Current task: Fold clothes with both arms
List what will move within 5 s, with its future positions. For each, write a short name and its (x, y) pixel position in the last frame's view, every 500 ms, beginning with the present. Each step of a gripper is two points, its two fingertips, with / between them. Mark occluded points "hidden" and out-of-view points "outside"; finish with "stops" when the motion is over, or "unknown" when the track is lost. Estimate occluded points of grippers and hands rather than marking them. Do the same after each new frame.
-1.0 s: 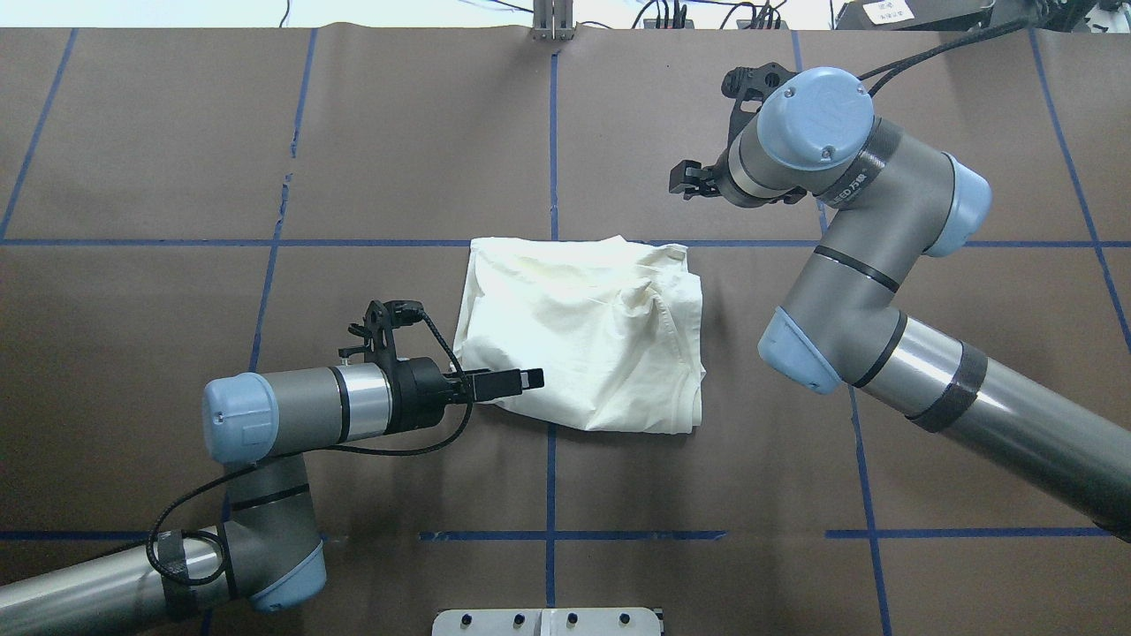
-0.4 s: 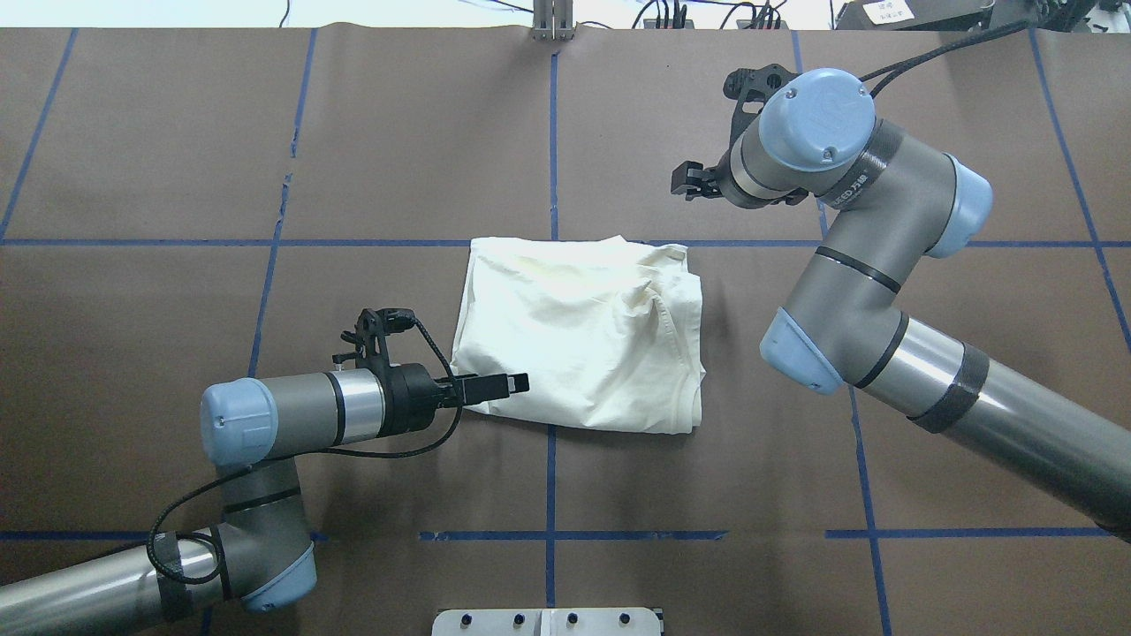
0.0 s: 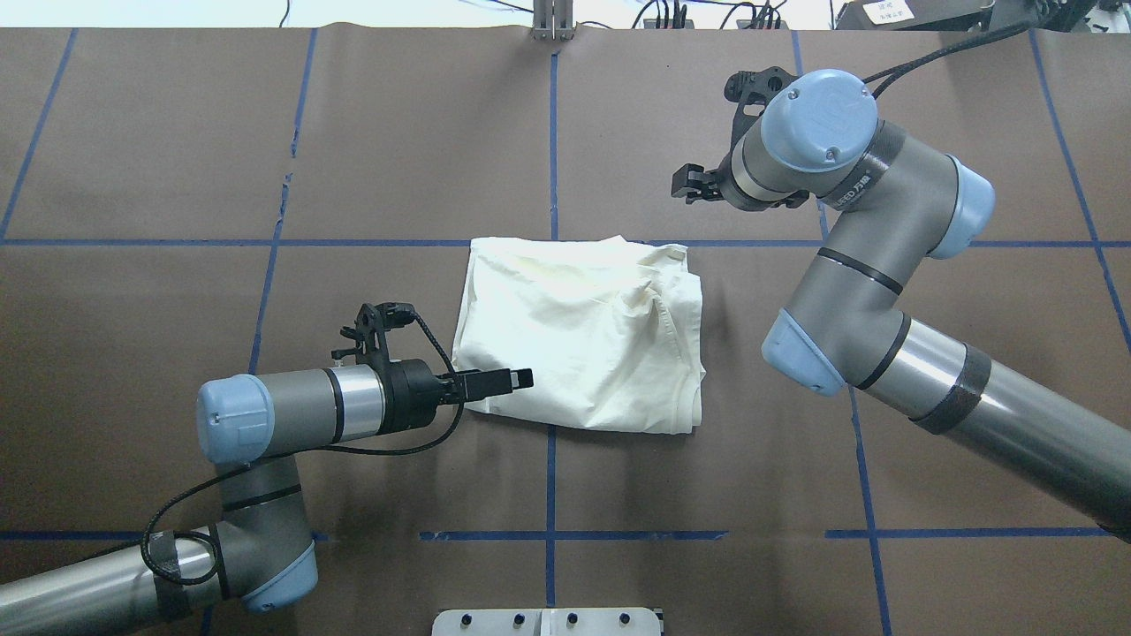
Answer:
robot's left gripper: (493, 378)/(533, 375) (476, 334)/(531, 325) (348, 260)/(419, 265) (107, 188)/(179, 218) outside outside outside outside outside stops
robot's right gripper: (690, 199)/(755, 205) (706, 189)/(773, 194) (844, 152)/(912, 145) (1080, 165)/outside outside outside outside outside outside outside outside

